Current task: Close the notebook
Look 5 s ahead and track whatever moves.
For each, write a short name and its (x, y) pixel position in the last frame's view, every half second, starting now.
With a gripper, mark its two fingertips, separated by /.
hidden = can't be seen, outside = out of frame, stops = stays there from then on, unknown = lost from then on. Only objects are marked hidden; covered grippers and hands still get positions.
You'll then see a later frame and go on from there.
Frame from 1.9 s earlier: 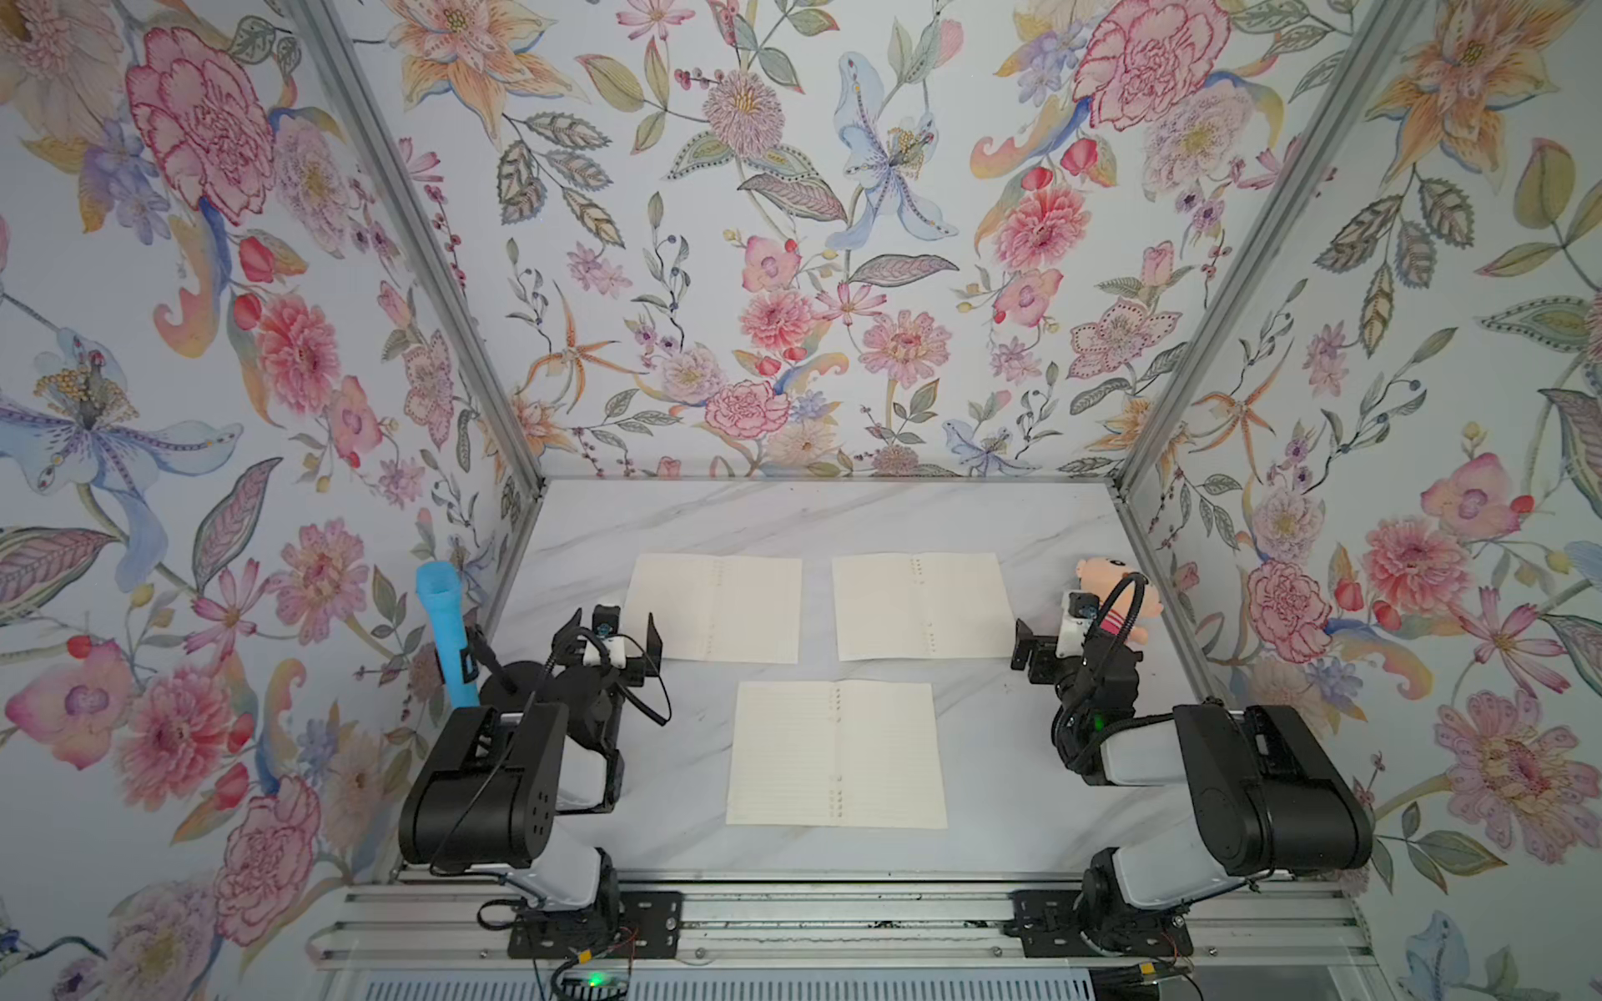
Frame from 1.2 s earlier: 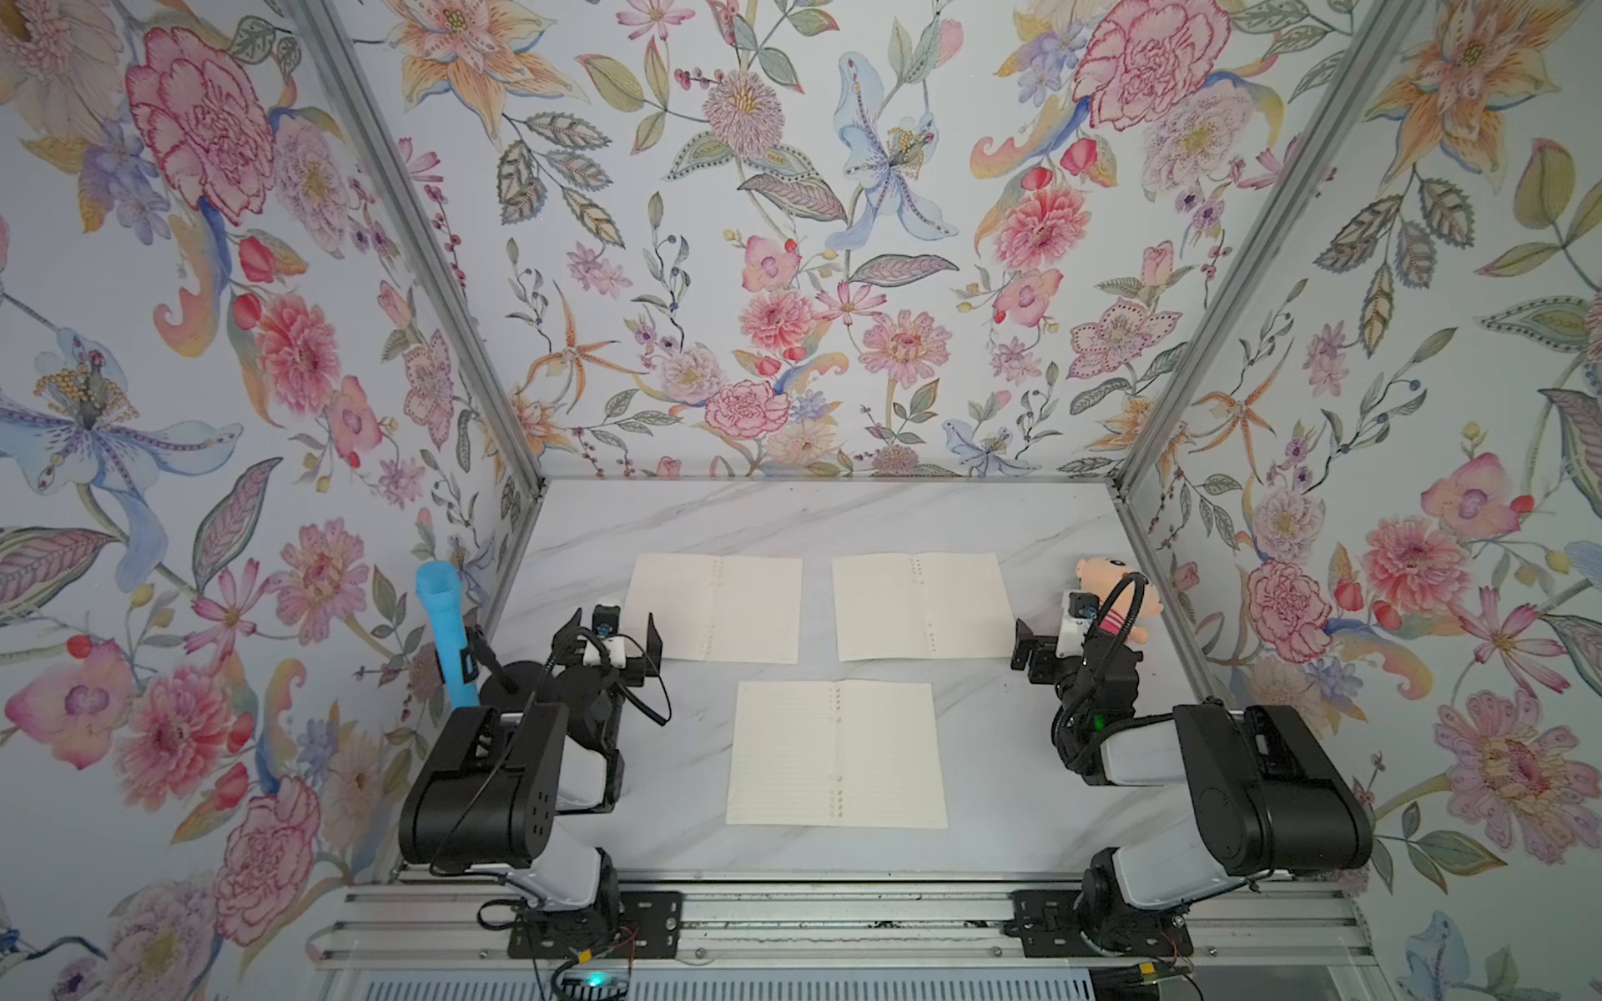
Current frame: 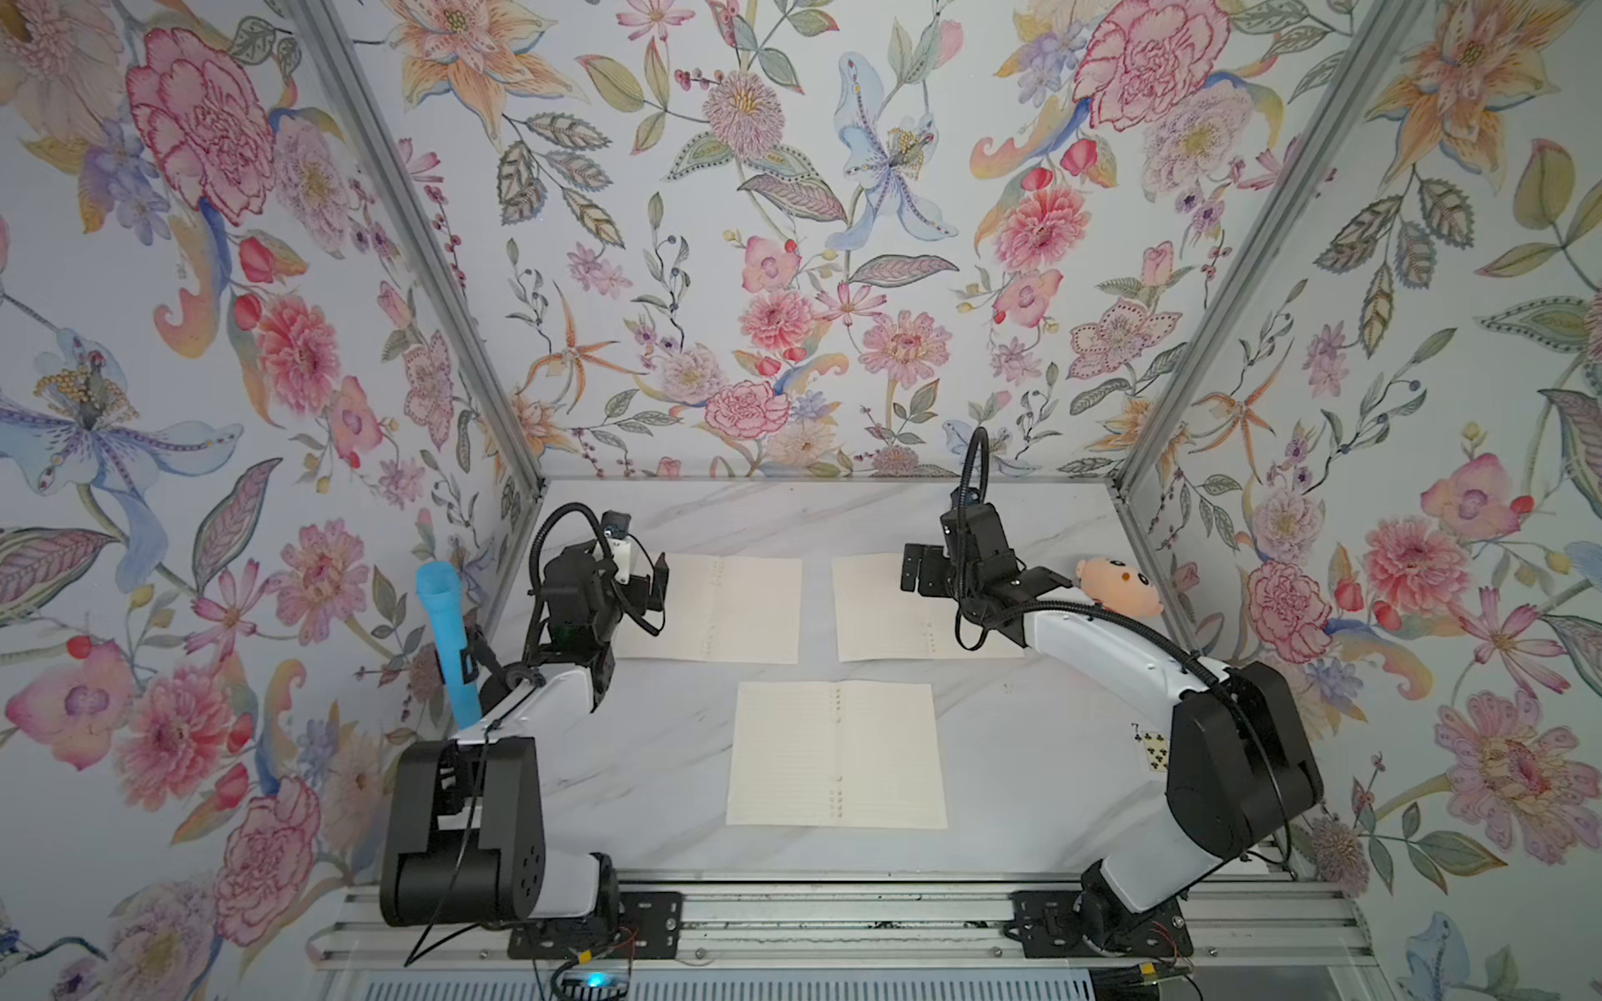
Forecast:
purple notebook: (711, 608) (711, 608) (711, 608) (711, 608) (711, 608) (711, 608) (713, 607) (720, 603) (735, 598) (746, 597) (755, 600)
robot's left gripper: (602, 548)/(665, 557) (622, 561)/(676, 568) (631, 580)/(680, 584) (624, 610)/(671, 610) (618, 617)/(666, 617) (619, 616)/(666, 615) (630, 620)/(674, 618) (657, 619)/(699, 621) (679, 591)/(720, 599) (722, 582)/(759, 597) (728, 594)/(764, 606)
robot's right gripper: (906, 557)/(965, 561) (793, 574)/(832, 580) (775, 588)/(810, 598) (771, 592)/(806, 603) (764, 604)/(800, 614) (767, 608)/(804, 617) (765, 607)/(802, 616) (763, 603)/(800, 613) (763, 602)/(800, 612) (763, 602)/(800, 612) (796, 593)/(833, 604)

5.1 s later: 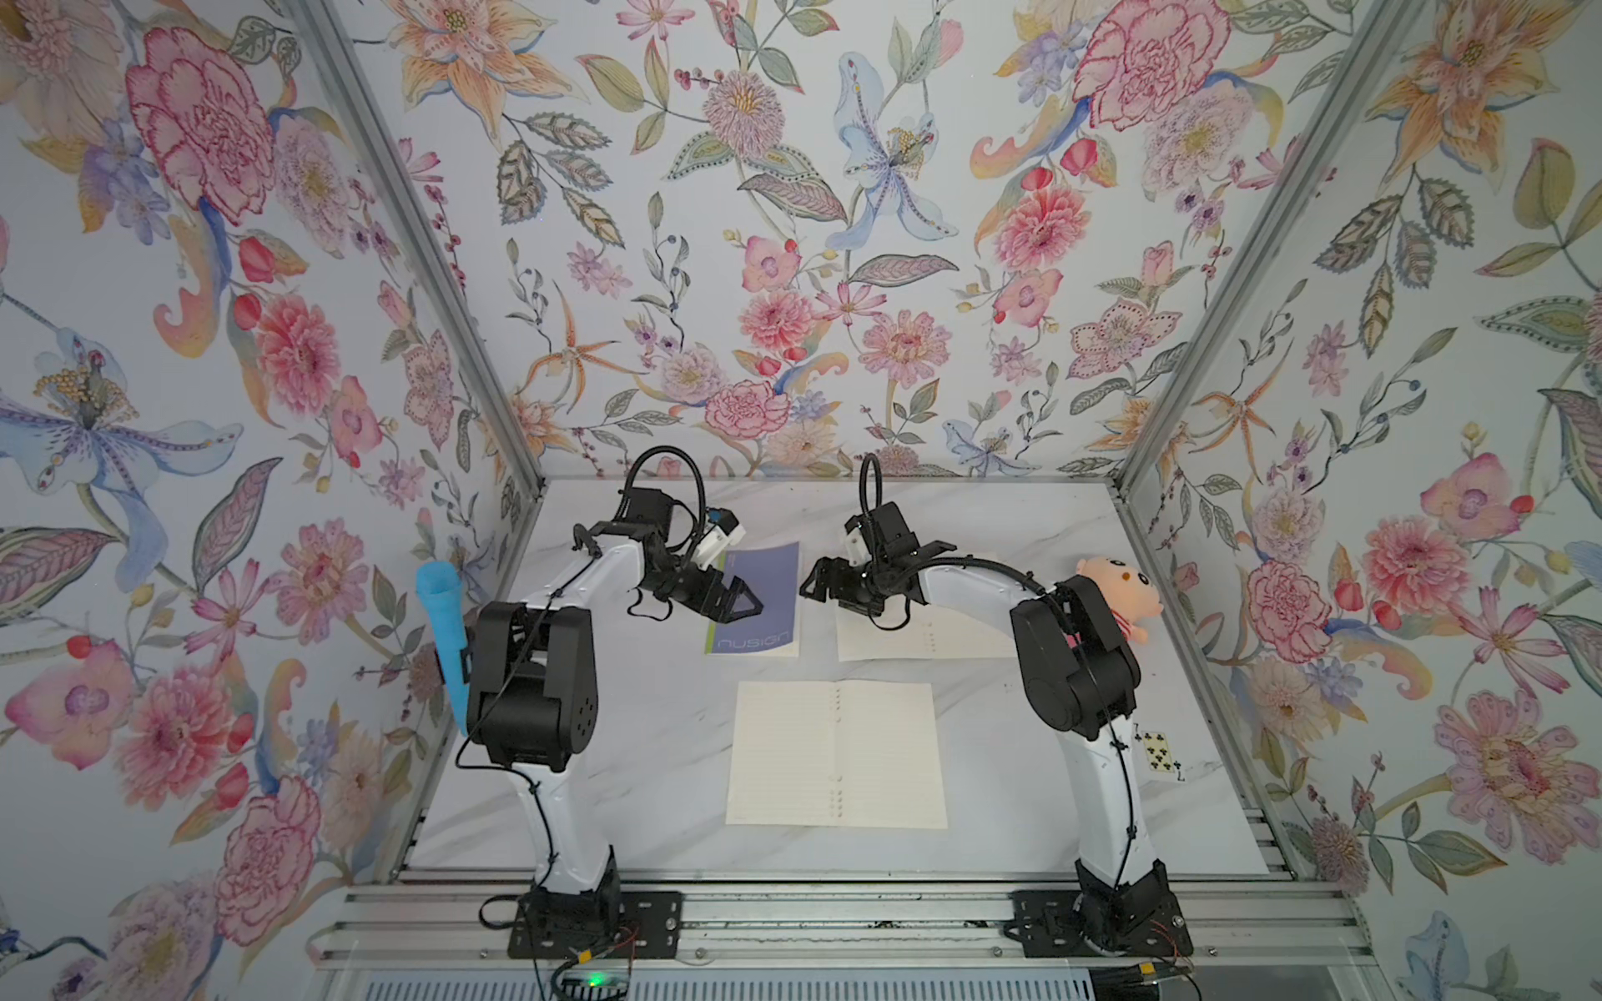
robot's left gripper: (730, 596)/(766, 608) (761, 599)/(796, 613) (815, 596)/(849, 613) (821, 606)/(856, 617) (830, 619)/(866, 626) (836, 625)/(871, 624) (838, 627)/(873, 622) (849, 625)/(884, 619) (877, 616)/(911, 611) (869, 611)/(905, 608) (829, 599)/(874, 594)
robot's right gripper: (800, 590)/(836, 601) (873, 574)/(910, 589) (949, 587)/(991, 608) (973, 599)/(1018, 620) (980, 604)/(1025, 626) (970, 601)/(1014, 621) stops

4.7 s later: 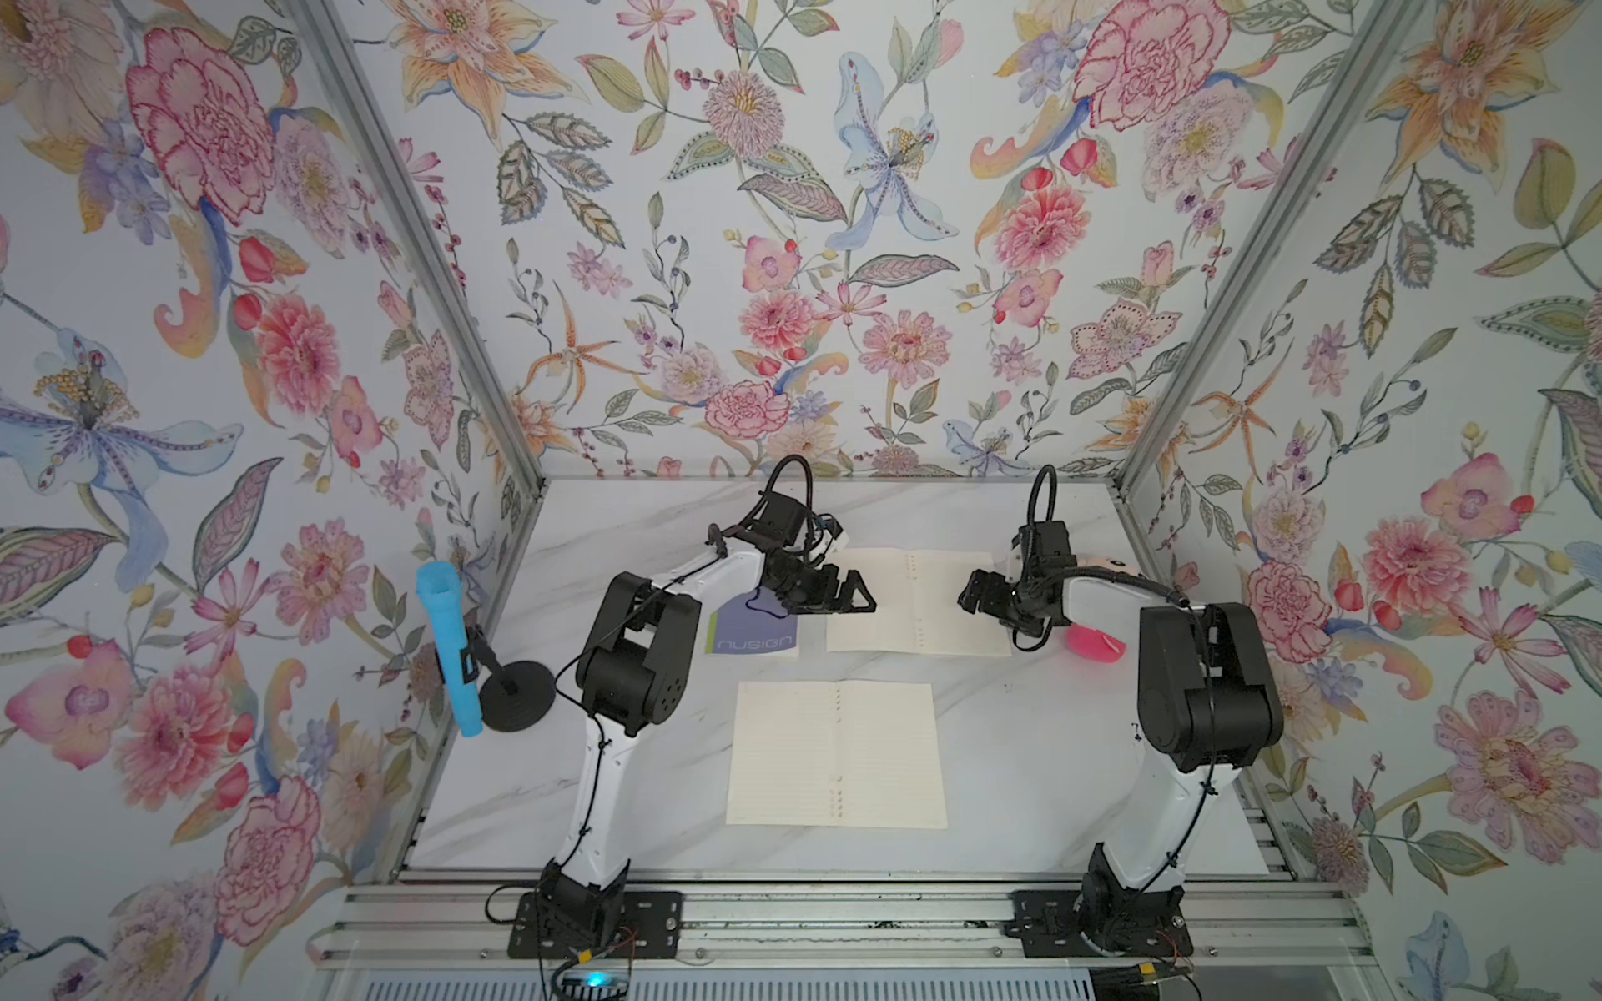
green notebook: (916, 601) (916, 601) (914, 601) (911, 601) (912, 600) (922, 596) (938, 592) (950, 591) stops
robot's left gripper: (840, 612)/(879, 605) (821, 597)/(868, 592) (818, 600)/(867, 595) (818, 609)/(868, 606) (823, 613)/(873, 609) (846, 616)/(894, 610) (884, 616)/(931, 613) (926, 589)/(972, 590) (925, 590)/(970, 596) (886, 601)/(931, 610) (839, 570)/(884, 581)
robot's right gripper: (959, 601)/(1003, 618) (959, 601)/(1003, 618) (955, 598)/(999, 615) (953, 597)/(998, 614) (953, 597)/(998, 614) (953, 597)/(998, 614) (953, 597)/(998, 614) (952, 597)/(998, 614) (977, 599)/(1021, 620) (989, 566)/(1031, 589) (945, 580)/(980, 599)

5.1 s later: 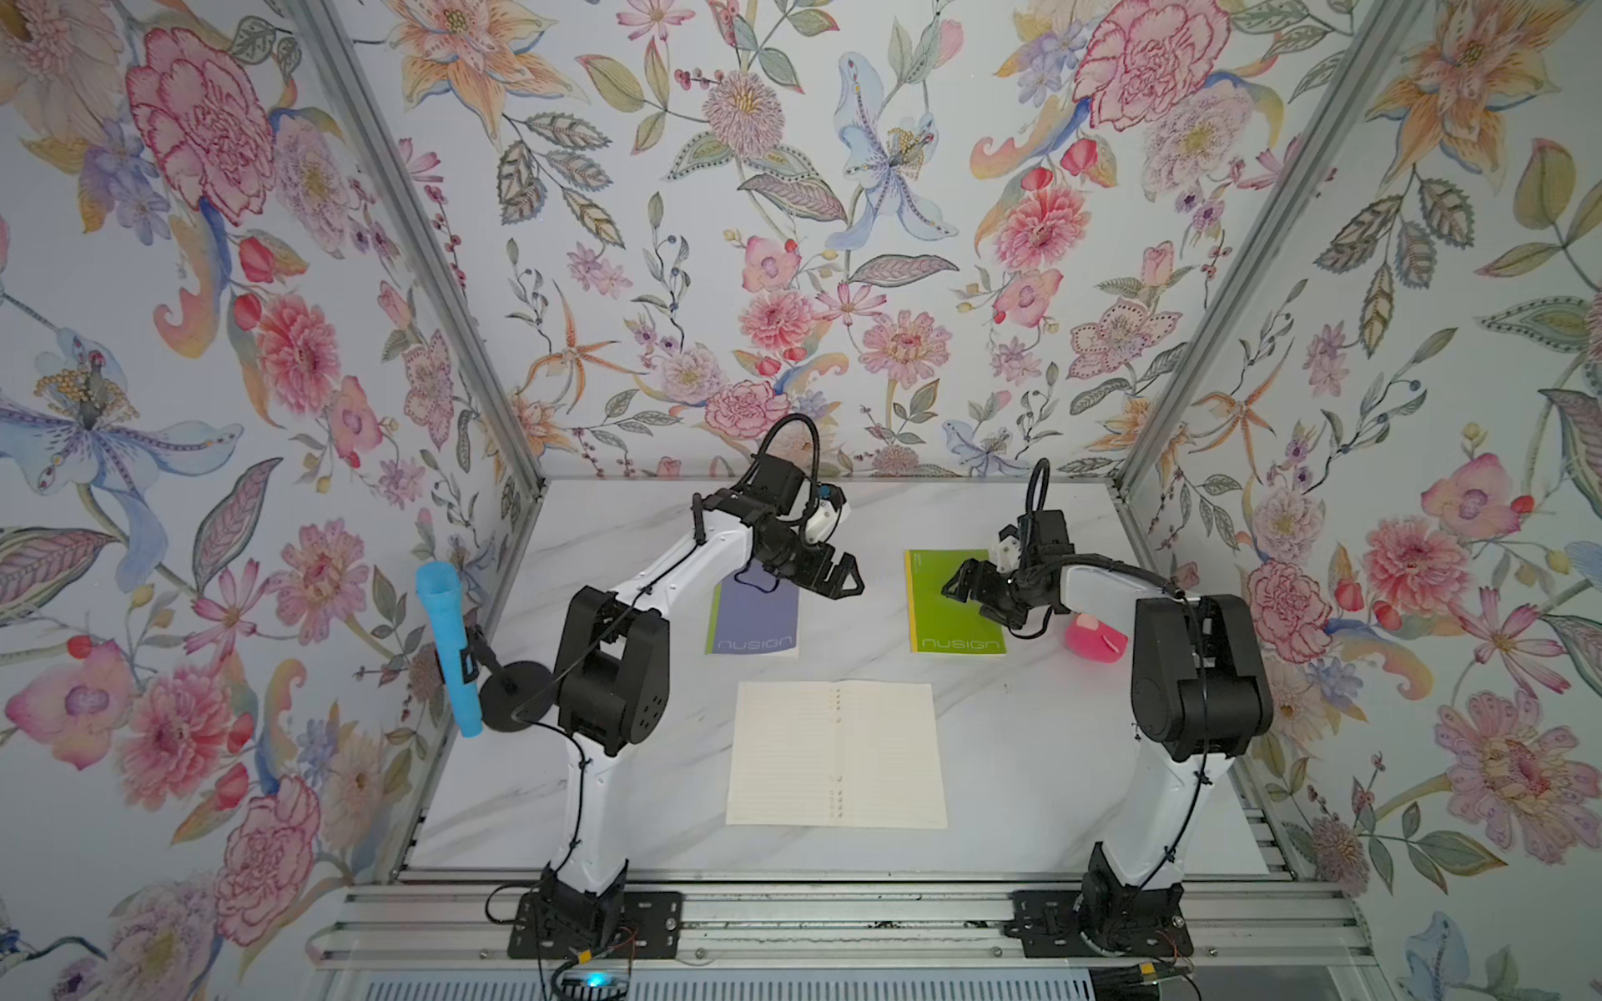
robot's left gripper: (820, 575)/(865, 585) (752, 620)/(797, 631) (722, 658)/(767, 672) (711, 695)/(757, 709) (714, 707)/(757, 720) (720, 711)/(762, 724) (731, 717)/(773, 731) (736, 718)/(778, 730) (767, 702)/(805, 716) (821, 700)/(855, 720) (813, 682)/(847, 703)
robot's right gripper: (944, 589)/(979, 609) (939, 588)/(976, 607) (902, 627)/(947, 636) (892, 721)/(951, 726) (899, 743)/(958, 750) (890, 736)/(948, 742) (879, 730)/(936, 736) (873, 725)/(931, 730) stops

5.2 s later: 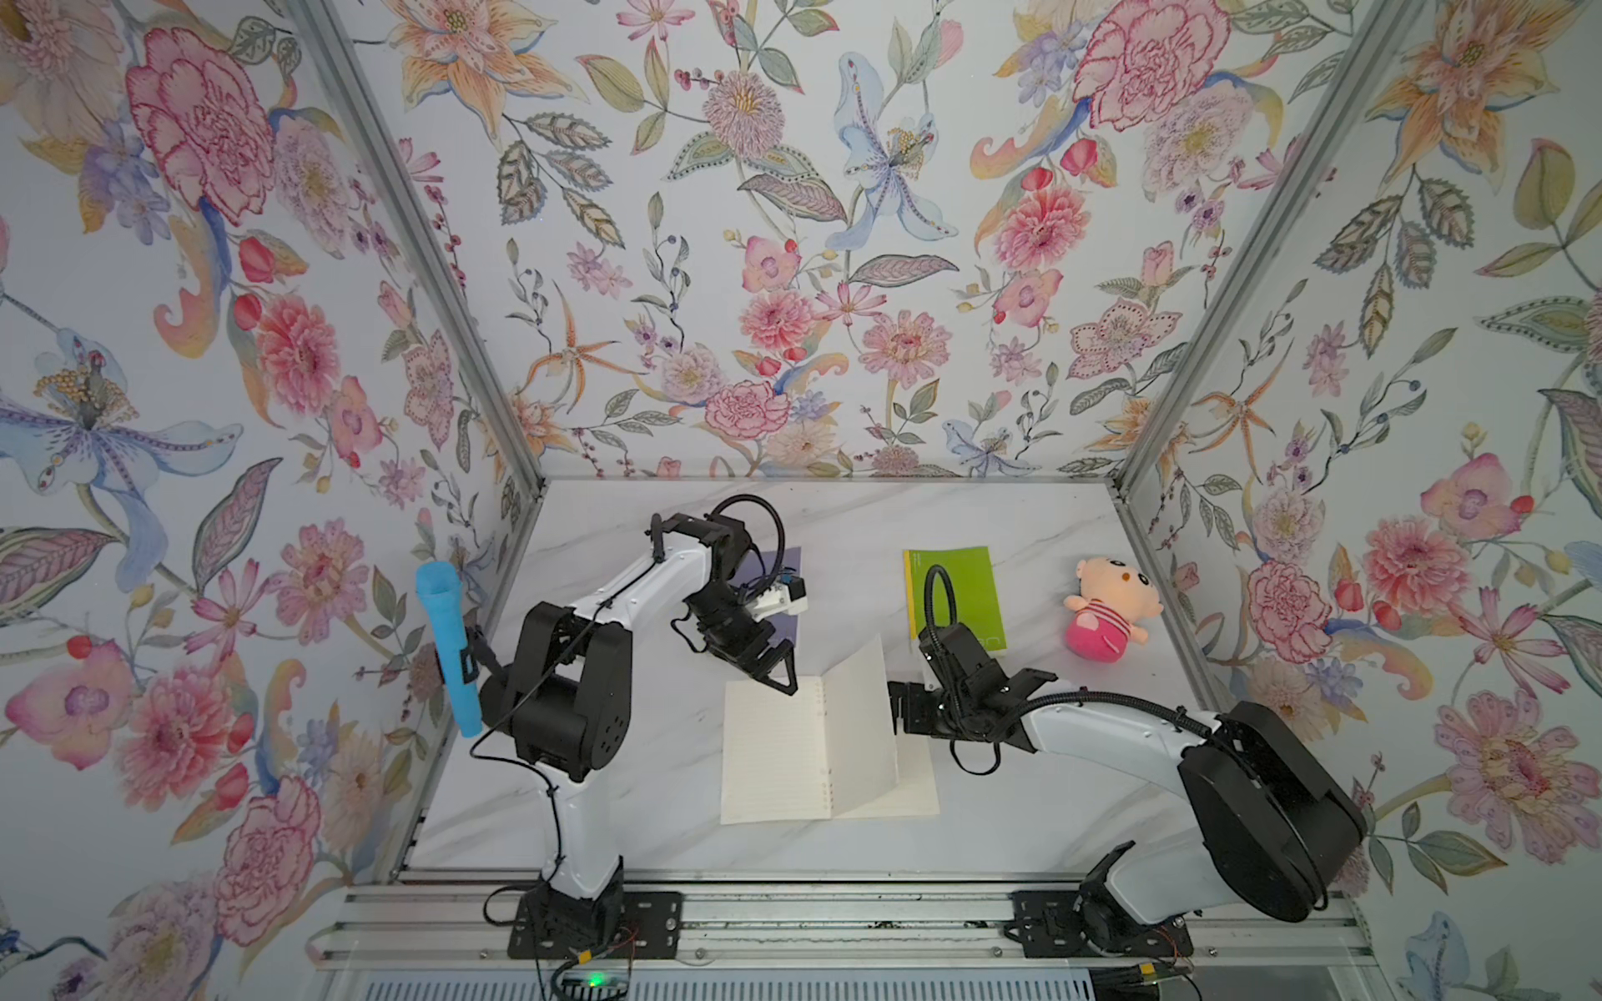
yellow notebook: (829, 743) (829, 743) (829, 743) (831, 743) (835, 742) (847, 737) (872, 732) stops
robot's left gripper: (760, 677)/(799, 693) (716, 686)/(761, 706) (710, 697)/(755, 717) (721, 707)/(765, 724) (739, 712)/(782, 723) (786, 692)/(823, 703) (831, 680)/(864, 702) (825, 667)/(859, 690) (782, 628)/(821, 646) (770, 623)/(810, 639) (736, 616)/(780, 631)
robot's right gripper: (873, 713)/(928, 719) (873, 713)/(928, 719) (872, 712)/(927, 718) (871, 711)/(926, 717) (868, 707)/(923, 713) (867, 705)/(921, 710) (868, 703)/(922, 709) (919, 703)/(974, 716) (888, 680)/(929, 685) (871, 680)/(899, 683) (881, 714)/(897, 717)

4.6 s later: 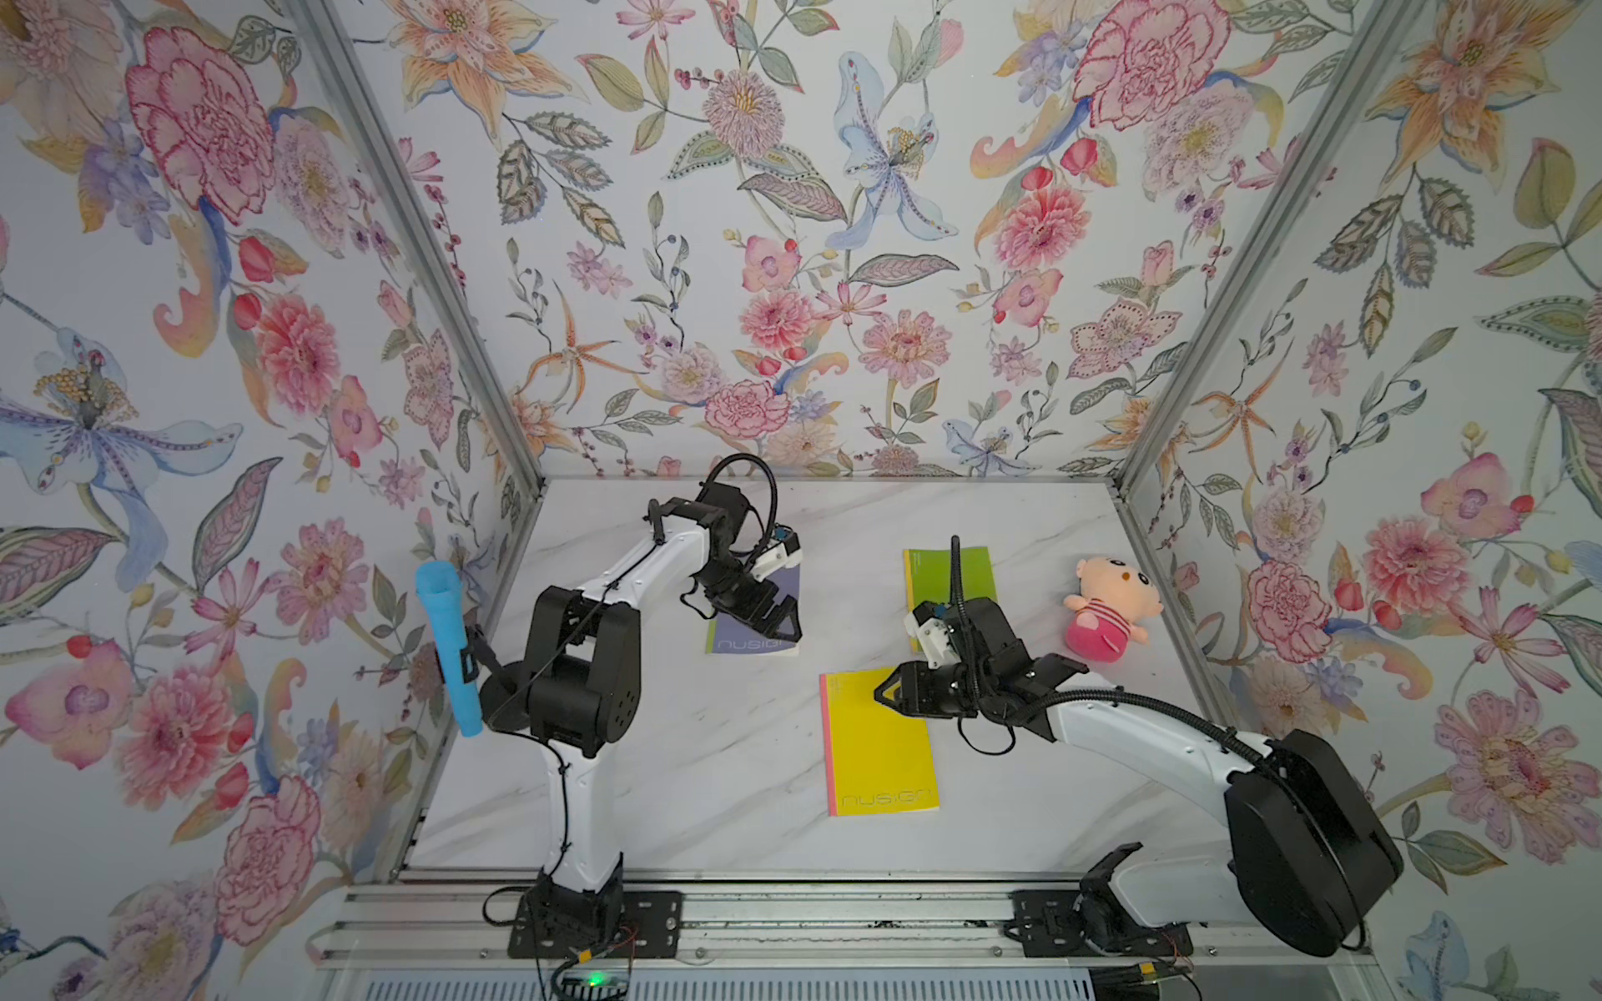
robot's left gripper: (761, 620)/(802, 635) (719, 615)/(764, 630) (695, 618)/(742, 632) (718, 620)/(764, 636) (720, 621)/(766, 635) (699, 580)/(748, 597) (687, 582)/(737, 597) (662, 587)/(713, 598) (651, 590)/(704, 602) (602, 590)/(657, 594) (592, 607)/(652, 607)
robot's right gripper: (875, 694)/(894, 696) (884, 720)/(900, 722) (881, 716)/(901, 718) (878, 712)/(906, 714) (883, 704)/(916, 707) (913, 676)/(960, 683) (897, 724)/(944, 729) (865, 733)/(911, 735) (904, 691)/(958, 696) (1013, 627)/(1078, 639) (1028, 630)/(1094, 636)

